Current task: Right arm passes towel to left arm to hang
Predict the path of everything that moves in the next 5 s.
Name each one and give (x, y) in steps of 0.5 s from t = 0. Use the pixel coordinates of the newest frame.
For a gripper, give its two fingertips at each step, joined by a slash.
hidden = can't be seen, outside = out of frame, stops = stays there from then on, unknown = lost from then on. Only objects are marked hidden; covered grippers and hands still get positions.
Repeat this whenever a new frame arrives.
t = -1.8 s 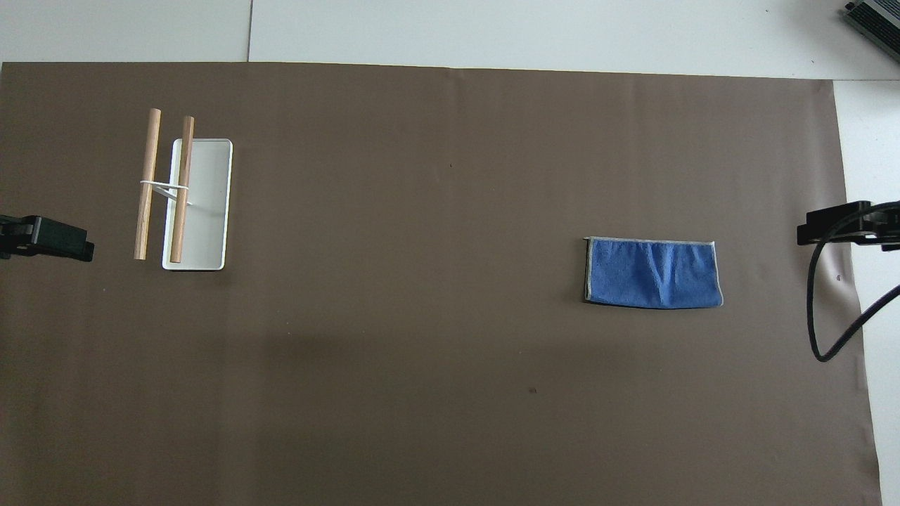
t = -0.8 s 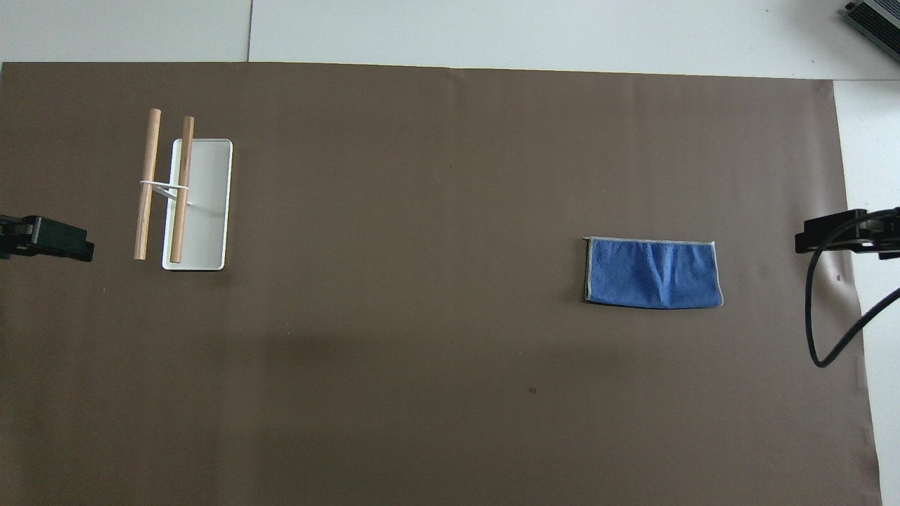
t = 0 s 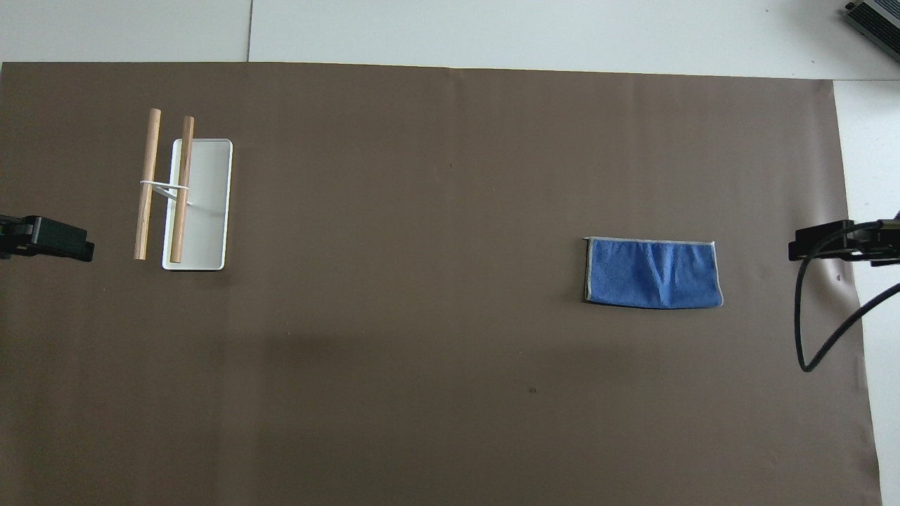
blue towel: (652, 273) (652, 273) (652, 273) (652, 273) (652, 271) (646, 263) (624, 239) (558, 213) (465, 207) (376, 221) (318, 232)
robot's left gripper: (84, 252)/(7, 250) (84, 252)/(7, 250) (84, 252)/(7, 250) (84, 252)/(7, 250) (84, 252)/(7, 250) (84, 252)/(7, 250) (84, 252)/(7, 250) (84, 252)/(7, 250) (91, 262)/(15, 259) (180, 253)/(123, 265) (279, 247)/(241, 298)
robot's right gripper: (871, 257)/(795, 251) (771, 239)/(707, 240) (693, 254)/(643, 256) (685, 264)/(638, 267) (679, 267)/(635, 270) (658, 264)/(652, 265) (645, 237)/(643, 237) (576, 192)/(574, 192) (476, 203)/(474, 203) (391, 215)/(390, 215) (331, 229)/(330, 228)

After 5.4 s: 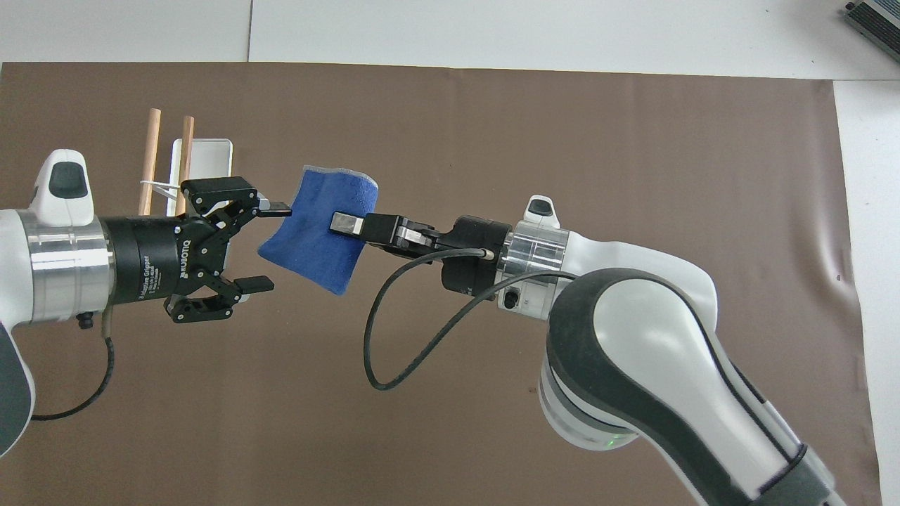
blue towel: (322, 229) (321, 232) (328, 228) (321, 250) (287, 253) (246, 234) (208, 199) (175, 175) (152, 165) stops
robot's left gripper: (285, 211)/(269, 279) (296, 193)/(294, 255) (299, 222)/(299, 224) (278, 225)/(278, 226) (260, 230)/(260, 231) (218, 203)/(218, 204) (176, 176)/(176, 178) (124, 151)/(125, 152) (86, 140)/(87, 141) (80, 145)/(81, 146) (70, 155)/(71, 156)
robot's right gripper: (336, 223)/(335, 223) (333, 226)/(331, 226) (336, 223)/(334, 222) (355, 212)/(344, 206) (441, 204)/(397, 202) (555, 197)/(509, 214) (633, 227)/(575, 243) (766, 231)/(693, 225) outside/(822, 237) outside/(836, 243) outside/(828, 248)

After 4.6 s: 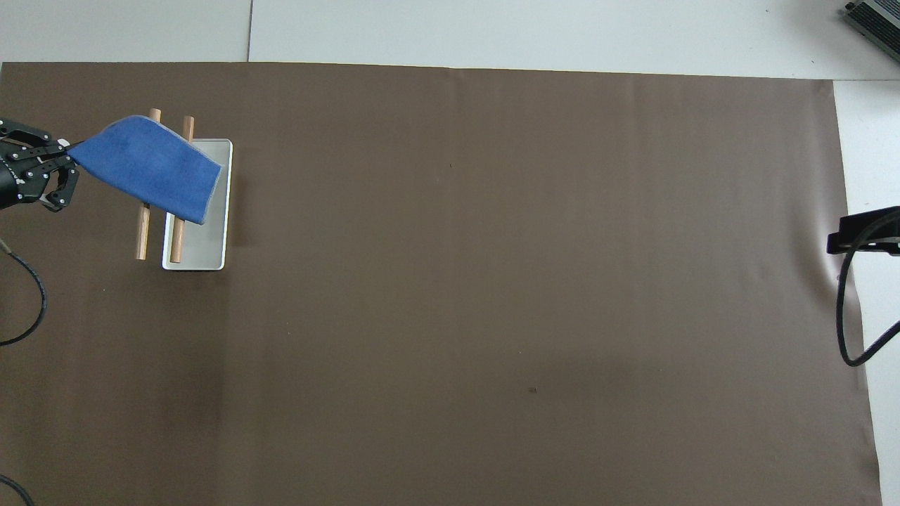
blue towel: (149, 166) (149, 171) (173, 175) stops
robot's left gripper: (83, 146)/(84, 148) (63, 151)/(71, 160) (35, 134)/(77, 186) (17, 124)/(50, 186) (79, 116)/(90, 188) (177, 167)/(155, 231) (163, 222)/(103, 256) (107, 234)/(31, 234) (62, 226)/outside (73, 228)/outside (46, 247)/outside
robot's right gripper: outside/(835, 244) outside/(824, 249) (897, 259)/(815, 248) (879, 253)/(800, 244) (858, 247)/(780, 240) (857, 248)/(779, 241) (849, 240)/(772, 236) (847, 241)/(771, 235) (853, 241)/(777, 235) stops

